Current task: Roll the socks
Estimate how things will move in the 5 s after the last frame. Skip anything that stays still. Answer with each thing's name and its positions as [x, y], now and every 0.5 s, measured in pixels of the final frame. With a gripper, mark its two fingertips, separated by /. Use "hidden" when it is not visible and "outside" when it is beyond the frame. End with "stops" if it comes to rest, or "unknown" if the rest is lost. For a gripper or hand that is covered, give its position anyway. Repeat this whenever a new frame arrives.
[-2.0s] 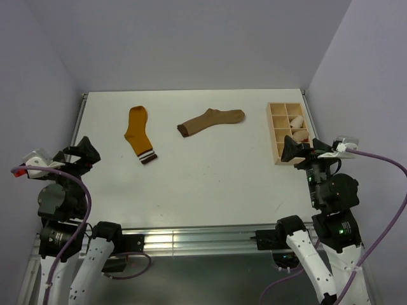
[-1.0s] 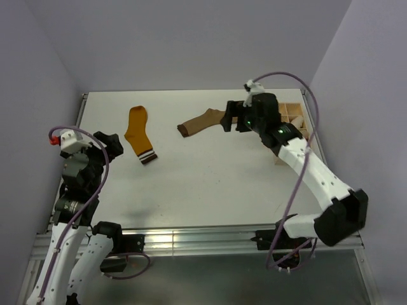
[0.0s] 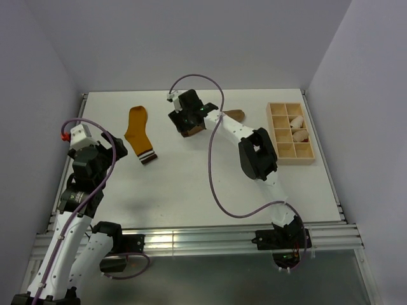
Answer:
brown sock: [211, 119] [211, 119] [209, 125] [207, 133] [206, 139] [206, 141] [203, 147] [203, 149] [203, 149] [201, 151] [199, 154]
mustard sock with striped cuff: [139, 134] [139, 134] [139, 134] [139, 134] [139, 134] [139, 130] [135, 126] stops
robot's left gripper: [99, 150]/[120, 139] [99, 151]/[120, 140] [100, 151]/[121, 140] [115, 153]/[134, 142] [133, 158]/[148, 144] [137, 145]/[152, 132] [131, 139]/[147, 128] [114, 124]/[131, 108] [117, 157]/[133, 143] [128, 171]/[144, 159] [135, 176]/[151, 164]
robot's right gripper: [179, 131]/[187, 124] [179, 137]/[187, 131] [184, 142]/[188, 138] [186, 164]/[191, 160] [186, 169]/[191, 164] [185, 170]/[191, 166] [184, 179]/[190, 174] [183, 181]/[190, 173] [185, 181]/[190, 173] [186, 183]/[190, 177] [184, 180]/[184, 180]

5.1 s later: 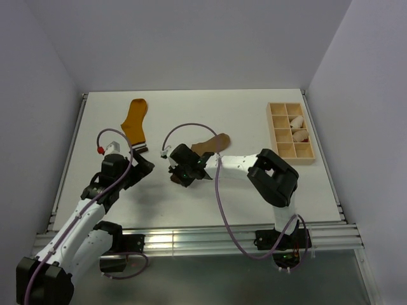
robot's left gripper: [137, 176]/[153, 165] [146, 179]/[160, 169] [158, 182]/[169, 174] [169, 180]/[174, 176] [173, 175]/[178, 172] [174, 172]/[181, 169] [166, 178]/[176, 173] [170, 176]/[177, 172] [174, 174]/[179, 171] [178, 171]/[178, 171] [178, 170]/[178, 170]
robot's right gripper: [181, 182]/[181, 182] [180, 178]/[180, 178] [183, 180]/[183, 180] [184, 179]/[184, 179] [184, 179]/[184, 179] [184, 179]/[184, 179] [184, 179]/[184, 179] [184, 179]/[184, 179] [184, 179]/[184, 179] [186, 178]/[186, 178] [182, 170]/[191, 165]

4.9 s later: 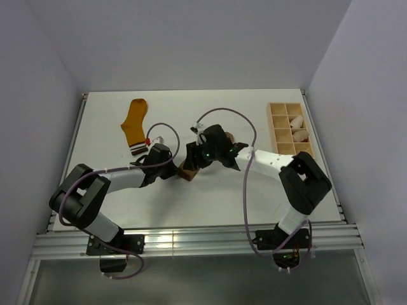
robot's left gripper: [178, 170]/[178, 170] [178, 170]/[178, 170] [178, 171]/[178, 171] [178, 171]/[178, 171] [178, 171]/[178, 171] [175, 171]/[179, 170] [162, 168]/[174, 161] [167, 169]/[177, 162] [174, 172]/[184, 166] [179, 170]/[187, 165] [184, 169]/[187, 166]
robot's right gripper: [184, 168]/[192, 164] [190, 189]/[198, 179] [179, 188]/[185, 176] [178, 187]/[183, 177] [181, 179]/[184, 175] [183, 176]/[183, 176] [186, 173]/[186, 173] [190, 173]/[190, 173] stops

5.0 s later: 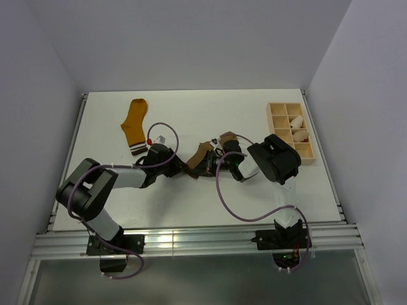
robot's left gripper: [184, 169]/[187, 166] [185, 168]/[185, 168] [179, 169]/[179, 169] [178, 170]/[178, 170] [179, 170]/[179, 170] [179, 170]/[179, 170] [176, 171]/[181, 169] [167, 168]/[178, 161] [174, 169]/[184, 162] [178, 172]/[187, 166] [183, 171]/[188, 167]
robot's right gripper: [191, 173]/[191, 173] [193, 169]/[194, 170] [189, 168]/[198, 163] [181, 183]/[188, 174] [179, 183]/[185, 173] [179, 180]/[182, 176] [183, 175]/[184, 174] [188, 175]/[189, 174] stops

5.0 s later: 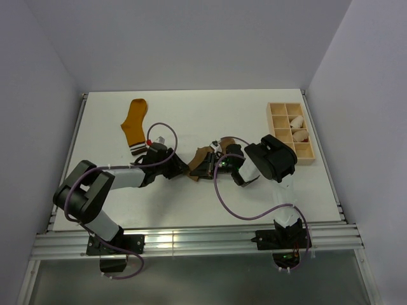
brown sock: [207, 156] [206, 156] [205, 157] [204, 158] [204, 159] [204, 159] [205, 159] [208, 159] [211, 159] [215, 159] [218, 160]
robot's left gripper: [182, 171]/[188, 167] [186, 169]/[187, 169] [180, 169]/[181, 168] [179, 170]/[180, 169] [179, 170]/[180, 169] [179, 170]/[180, 170] [179, 170]/[180, 170] [173, 173]/[184, 167] [172, 170]/[183, 162] [181, 172]/[191, 164] [188, 172]/[196, 165]
robot's right gripper: [190, 174]/[191, 174] [192, 174]/[193, 174] [188, 168]/[198, 164] [183, 182]/[192, 172] [181, 183]/[189, 173] [181, 184]/[187, 173] [183, 179]/[185, 178] [185, 178]/[187, 176] [192, 177]/[194, 177] [199, 175]/[200, 176] [201, 175]/[201, 176]

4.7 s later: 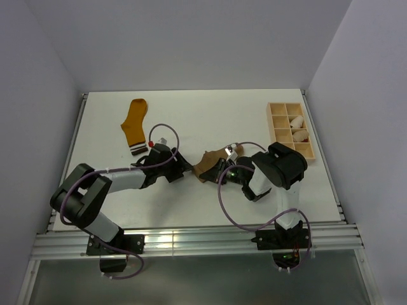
brown sock: [216, 159] [219, 161] [221, 162] [222, 163] [213, 162] [208, 162] [206, 163] [206, 164] [206, 164] [207, 165] [210, 165]
robot's left gripper: [183, 174]/[193, 167] [190, 171]/[198, 165] [194, 169]/[201, 164] [198, 167]/[198, 167] [186, 167]/[186, 167] [180, 169]/[180, 169] [179, 170]/[179, 170] [179, 170]/[179, 170] [172, 175]/[182, 168] [172, 175]/[181, 166] [177, 177]/[186, 169]
robot's right gripper: [200, 175]/[201, 176] [201, 175]/[202, 176] [201, 175]/[202, 175] [202, 174]/[203, 175] [192, 164]/[202, 161] [186, 184]/[195, 174] [182, 186]/[190, 175] [185, 181]/[185, 181] [187, 180]/[187, 180] [193, 182]/[193, 182] [196, 181]/[196, 181]

